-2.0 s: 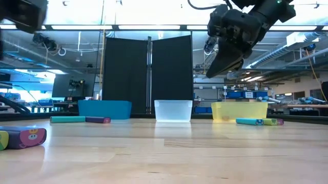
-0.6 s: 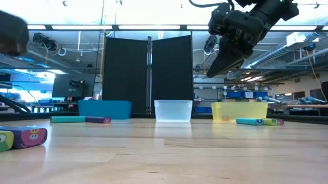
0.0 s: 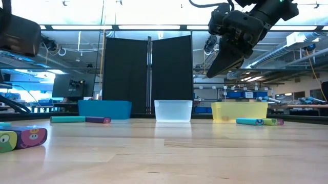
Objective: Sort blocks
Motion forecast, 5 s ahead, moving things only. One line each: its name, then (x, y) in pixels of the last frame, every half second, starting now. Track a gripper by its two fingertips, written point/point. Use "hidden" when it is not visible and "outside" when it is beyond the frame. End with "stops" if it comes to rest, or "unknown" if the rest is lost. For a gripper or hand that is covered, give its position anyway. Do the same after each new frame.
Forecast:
teal block: (4, 125) (7, 123) (7, 123) (7, 123) (11, 121) (35, 110) (120, 94) (156, 84) (170, 103) (171, 108) (172, 113)
robot's left gripper: outside outside outside outside outside (26, 117)/(24, 115) (123, 100)/(124, 97) (153, 81)/(154, 81) (168, 105)/(168, 106) (168, 109)/(168, 110) (168, 109)/(168, 110)
robot's right gripper: (209, 75)/(209, 76) (209, 75)/(209, 76) (209, 76)/(209, 76) (210, 76)/(210, 76) (210, 76)/(210, 76) (210, 78)/(210, 78) (197, 63)/(197, 64) (194, 73)/(194, 73) (202, 84)/(202, 84) (204, 86)/(204, 86) (204, 86)/(204, 86)

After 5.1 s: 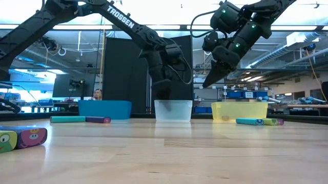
robot's left gripper: (168, 109)/(168, 110) (170, 99)/(170, 100) (174, 82)/(174, 82) (160, 63)/(160, 62) (154, 68)/(154, 68) (155, 67)/(155, 66) (154, 66)/(154, 66) (154, 69)/(154, 69) (153, 73)/(153, 73) stops
robot's right gripper: (204, 86)/(204, 86) (205, 87)/(205, 87) (199, 82)/(199, 82) (203, 84)/(203, 84) (238, 94)/(238, 94) (278, 93)/(277, 98) (322, 81)/(310, 92) outside outside outside (283, 116)/(282, 117)

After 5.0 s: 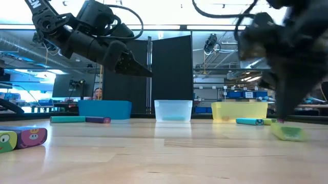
green frog block: (288, 132) (278, 131) (276, 130) (264, 121) (232, 102) (189, 87) (178, 75) (175, 71) stops
robot's left gripper: (152, 75)/(152, 75) (151, 74)/(151, 74) (150, 77)/(150, 77) (150, 77)/(150, 77) (155, 63)/(154, 63) (153, 71)/(154, 62) (155, 72)/(158, 54) (169, 69)/(173, 52) (167, 70)/(169, 65) (165, 73)/(168, 56) (167, 71)/(169, 61)
robot's right gripper: (283, 116)/(282, 117) (284, 107)/(262, 107) (295, 129)/(264, 126) (295, 135)/(278, 134) (225, 103)/(219, 102) (197, 94)/(196, 91) (183, 80)/(183, 77) (182, 78)/(182, 76) stops

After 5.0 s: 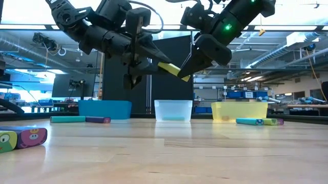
green frog block: (174, 71) (174, 72) (174, 73) (174, 72) (174, 73) (170, 70) (135, 78) (110, 98) hidden hidden hidden
robot's left gripper: (167, 71)/(169, 61) (168, 69)/(171, 58) (166, 71)/(168, 61) (165, 77)/(169, 62) (170, 75)/(172, 68) (169, 71)/(170, 67) (133, 77)/(134, 76) (105, 95)/(106, 96) (107, 101)/(108, 103) (106, 102)/(109, 104) (110, 94)/(112, 95)
robot's right gripper: (180, 77)/(180, 74) (181, 78)/(181, 76) (180, 78)/(180, 76) (180, 77)/(180, 75) (180, 78)/(180, 76) (180, 77)/(182, 72) (186, 64)/(189, 59) stops

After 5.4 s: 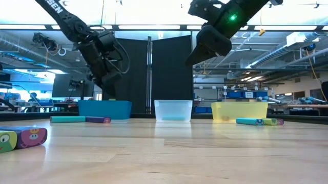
teal block: (250, 122) (250, 122) (250, 122) (250, 122) (250, 122) (250, 122) (250, 122) (249, 122) (240, 119) (218, 102) (187, 83)
robot's left gripper: (111, 94)/(114, 95) (108, 97)/(108, 97) (116, 102)/(116, 102) (130, 84)/(130, 84) (133, 59)/(133, 59) stops
robot's right gripper: (187, 66)/(189, 62) (186, 67)/(187, 66) (186, 67)/(186, 67) (207, 86)/(207, 86) (235, 101)/(235, 101) (236, 98)/(239, 99) (250, 103)/(256, 103) (249, 121)/(258, 119) (249, 128)/(256, 127) (221, 100)/(224, 100) (191, 84)/(192, 83)

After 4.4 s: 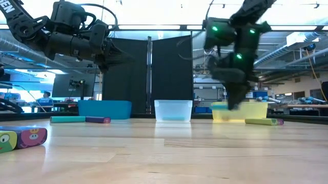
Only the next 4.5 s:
teal block: (225, 107) (189, 79) (183, 99) (179, 112) (178, 115) stops
robot's left gripper: (134, 59)/(134, 59) (134, 59)/(134, 59) (134, 59)/(134, 59) (134, 60)/(134, 60) (133, 61)/(133, 61) (133, 64)/(133, 64) (132, 66)/(132, 66) (123, 79)/(122, 79) (104, 86)/(101, 86) (102, 110)/(93, 113)
robot's right gripper: (231, 109)/(235, 108) (195, 81)/(197, 81) (178, 98)/(178, 96) (180, 108)/(180, 107) (180, 109)/(179, 108) (180, 98)/(180, 97) (170, 90)/(170, 90) (181, 73)/(181, 73) (190, 80)/(190, 80) (190, 80)/(190, 80)

